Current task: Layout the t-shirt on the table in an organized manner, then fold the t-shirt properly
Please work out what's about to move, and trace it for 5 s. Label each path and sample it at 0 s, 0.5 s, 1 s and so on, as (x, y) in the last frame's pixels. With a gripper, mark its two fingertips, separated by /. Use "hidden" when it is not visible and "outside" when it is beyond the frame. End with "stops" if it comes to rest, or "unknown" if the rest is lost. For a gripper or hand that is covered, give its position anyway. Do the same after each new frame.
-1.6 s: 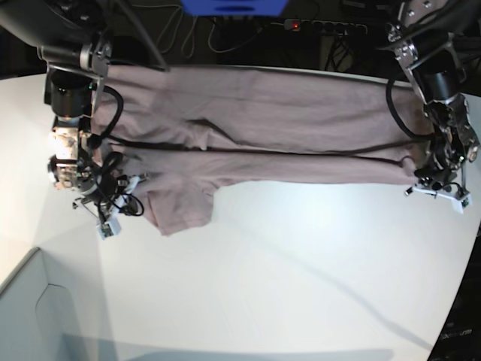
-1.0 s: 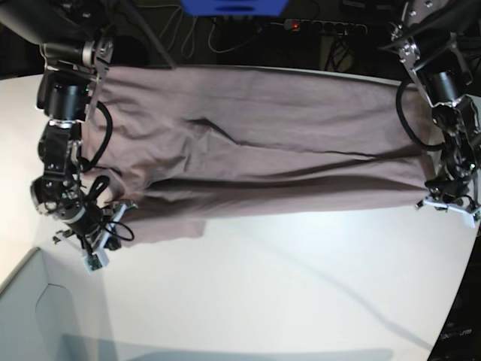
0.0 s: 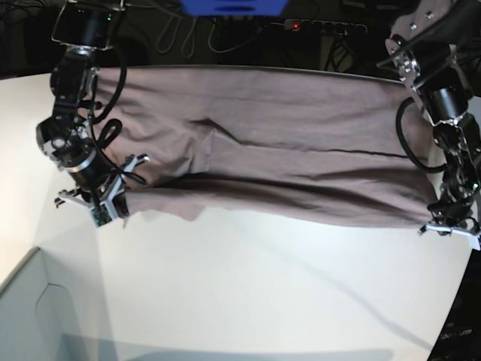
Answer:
mauve t-shirt: (257, 143) (254, 136) (251, 129) (248, 124) (247, 123) (246, 121) stops
robot's left gripper: (442, 230)/(442, 230) (428, 225)/(428, 225) (432, 206)/(431, 206) (429, 171)/(429, 172) (431, 173)/(430, 173) (429, 158)/(428, 158) (430, 155)/(429, 155) (427, 146)/(424, 148) (431, 145)/(420, 150) (435, 143)/(419, 151) (435, 143)/(419, 151)
robot's right gripper: (126, 213)/(125, 214) (119, 189)/(118, 190) (116, 164)/(115, 164) (124, 134)/(123, 134) (111, 122)/(110, 122) (111, 126)/(111, 127) (111, 117)/(110, 117) (120, 107)/(119, 108) (110, 121)/(91, 127) (110, 138)/(92, 143) (100, 134)/(99, 135)

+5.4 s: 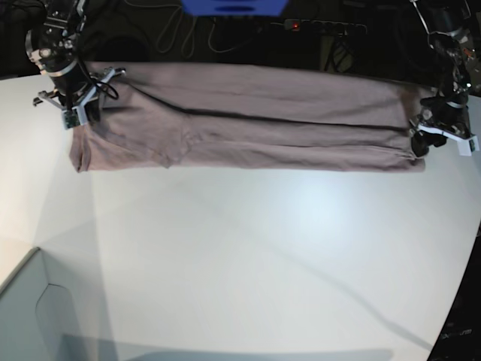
mauve t-shirt: (243, 119) (243, 119) (243, 119) (243, 119) (243, 119) (244, 126) (246, 135) (235, 142) (210, 143) (204, 143) (201, 143)
robot's left gripper: (435, 144)/(419, 152) (435, 143)/(419, 151) (436, 142)/(419, 151) (439, 123)/(418, 134) (427, 128)/(405, 139) (419, 133)/(411, 139) (420, 149)/(419, 150) (415, 178)/(414, 179) (274, 179)/(272, 179) (217, 165)/(215, 164) (225, 152)/(215, 150)
robot's right gripper: (97, 119)/(96, 120) (86, 116)/(85, 116) (125, 121)/(112, 125) (127, 119)/(114, 122) (127, 119)/(114, 122) (127, 119)/(114, 122) (132, 135)/(119, 137) (134, 141)/(122, 143) (135, 145)/(123, 146) (135, 145)/(123, 147) (135, 149)/(123, 151)

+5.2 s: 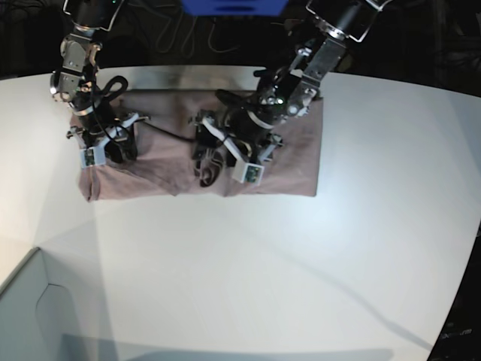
mauve t-shirt: (200, 143) (197, 141) (195, 139) (194, 140) (194, 141) (206, 142) (224, 143) (253, 144) (259, 148) (267, 150) (267, 150)
robot's left gripper: (230, 163)/(200, 156) (276, 167)/(244, 162) (351, 178)/(327, 187) (384, 157)/(364, 170) (345, 152)/(323, 164) (334, 158)/(312, 169) (333, 161)/(311, 172) (333, 160)/(311, 171) (352, 147)/(329, 155) (359, 147)/(336, 155) (359, 149)/(336, 157)
robot's right gripper: (135, 150)/(123, 151) (113, 146)/(98, 149) (97, 152)/(72, 152) (96, 148)/(73, 146) (96, 150)/(93, 150) (103, 166)/(100, 166) (207, 158)/(204, 160) (283, 162)/(281, 165) (299, 177)/(297, 179) (312, 178)/(310, 181) (324, 165)/(318, 175)

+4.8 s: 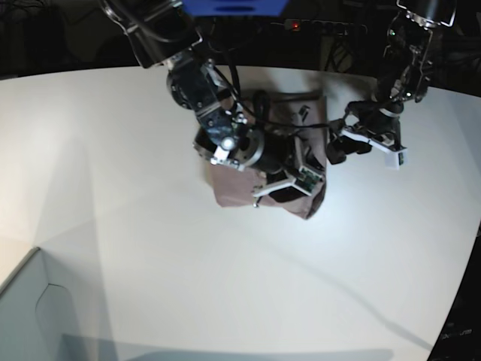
mauve t-shirt: (268, 150) (267, 149) (267, 148) (267, 147) (267, 147) (265, 149) (255, 159) (210, 163) (189, 142) (188, 155) (187, 156)
robot's left gripper: (359, 147)/(336, 155) (375, 148)/(352, 157) (418, 152)/(397, 164) (366, 167)/(343, 178) (341, 159)/(317, 168) (312, 150)/(303, 153) (296, 177)/(292, 177) (230, 207)/(227, 204) (183, 188)/(182, 184) (186, 217)/(177, 188) (221, 297)/(199, 270)
robot's right gripper: (318, 170)/(316, 174) (335, 173)/(320, 197) (295, 146)/(276, 167) (296, 95)/(281, 114) (256, 101)/(238, 122) (211, 128)/(190, 145) (181, 142)/(159, 156) (112, 154)/(89, 160) (86, 139)/(63, 140) (88, 139)/(65, 140) (103, 146)/(102, 146)

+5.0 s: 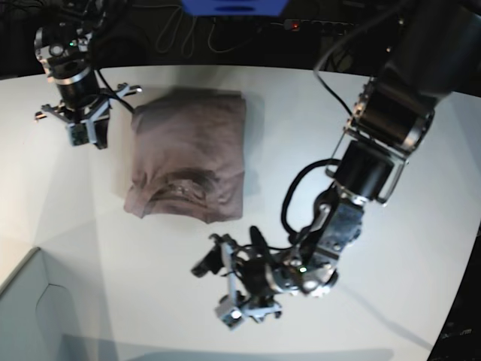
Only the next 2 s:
robot's left gripper: (221, 297)/(199, 270) (394, 207)/(367, 204) (437, 158)/(412, 162) (444, 140)/(419, 142) (407, 52)/(406, 52)
robot's right gripper: (103, 146)/(102, 146) (150, 134)/(148, 134) (157, 122)/(156, 123) (97, 119)/(96, 119) (92, 42)/(91, 42)

